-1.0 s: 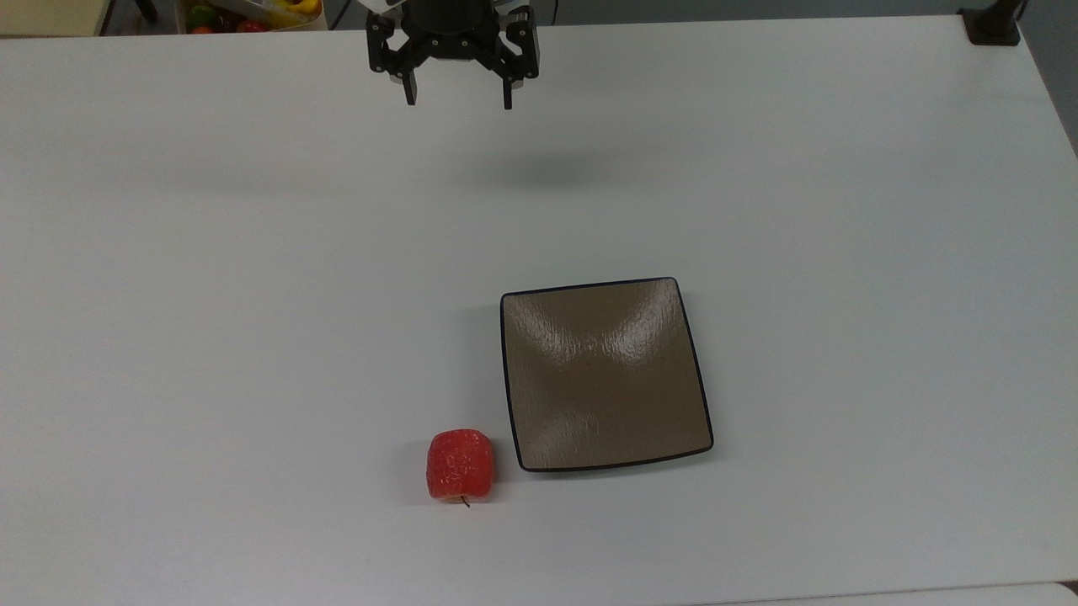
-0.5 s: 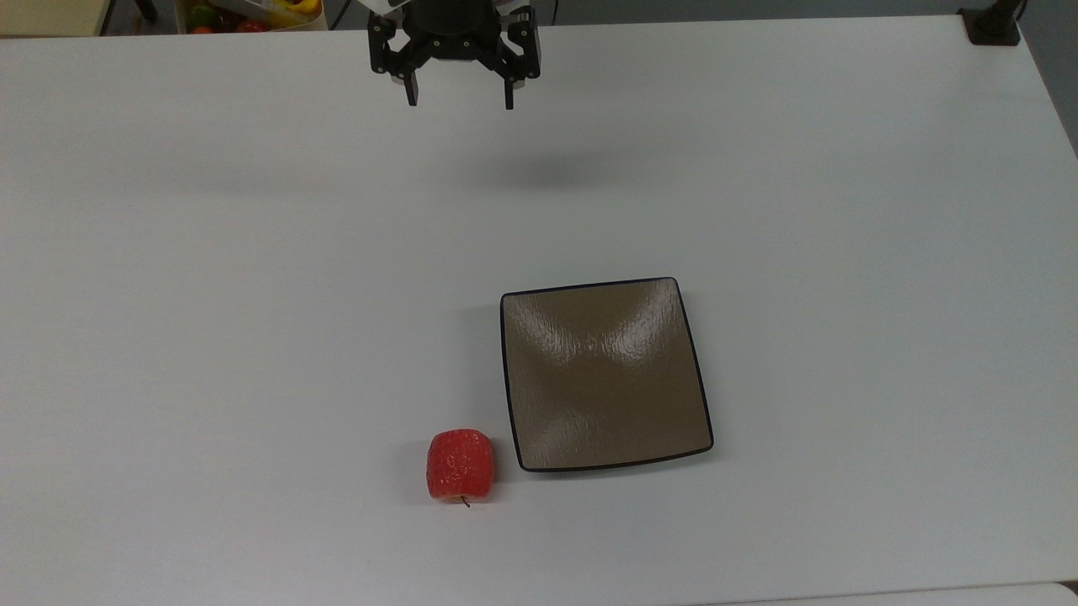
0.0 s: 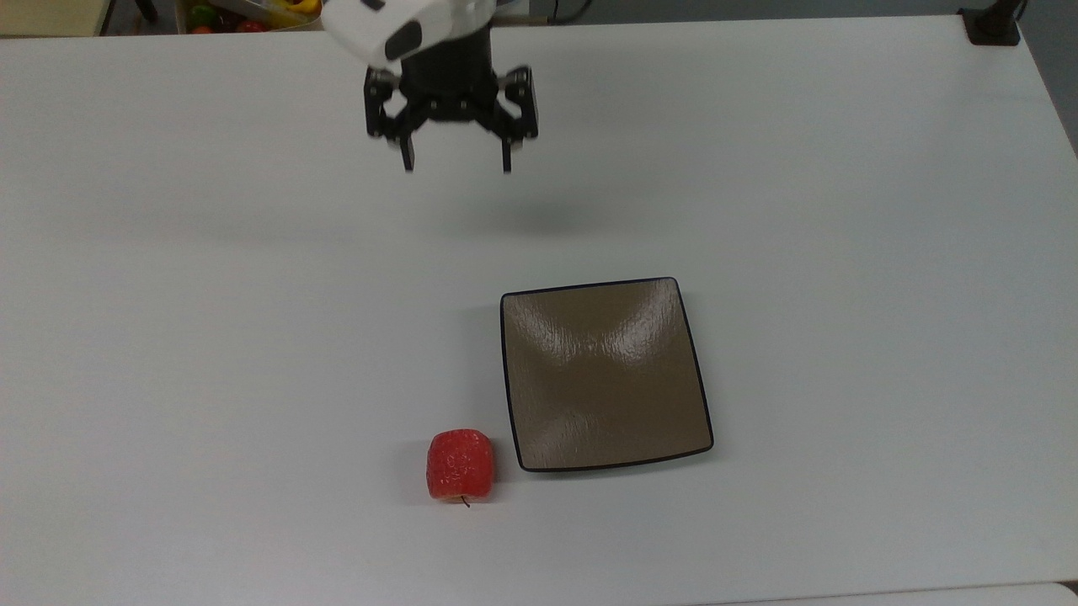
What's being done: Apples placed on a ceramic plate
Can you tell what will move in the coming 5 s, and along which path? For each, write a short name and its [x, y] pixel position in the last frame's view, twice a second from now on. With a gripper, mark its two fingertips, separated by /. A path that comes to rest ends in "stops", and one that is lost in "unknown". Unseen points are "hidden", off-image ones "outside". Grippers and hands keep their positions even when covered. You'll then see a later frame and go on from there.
red apple: [460, 466] [460, 466] [460, 466] [460, 466] [460, 466] [460, 466] [448, 471] [448, 473] [461, 442] [521, 401] [557, 384]
gripper: [413, 167]/[502, 168] [404, 300]/[495, 301] [388, 370]/[479, 372] [367, 427]/[455, 431] [392, 452]/[479, 452] [400, 455]/[485, 454] [412, 462]/[480, 460] [418, 466]/[477, 464] [422, 434]/[488, 432] [483, 391]/[546, 386] [524, 378]/[583, 370]

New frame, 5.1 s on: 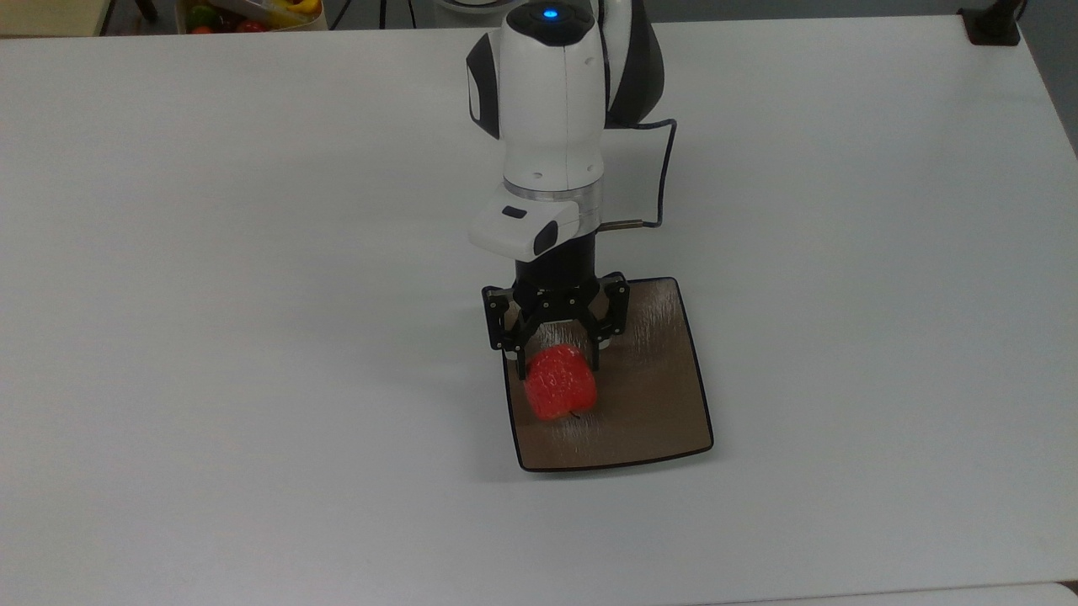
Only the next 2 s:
red apple: [561, 382] [625, 348] [579, 384] [613, 360] [592, 371]
gripper: [525, 376]/[587, 368] [512, 351]/[592, 342] [481, 240]/[564, 237] [435, 146]/[523, 151] [438, 104]/[529, 107]

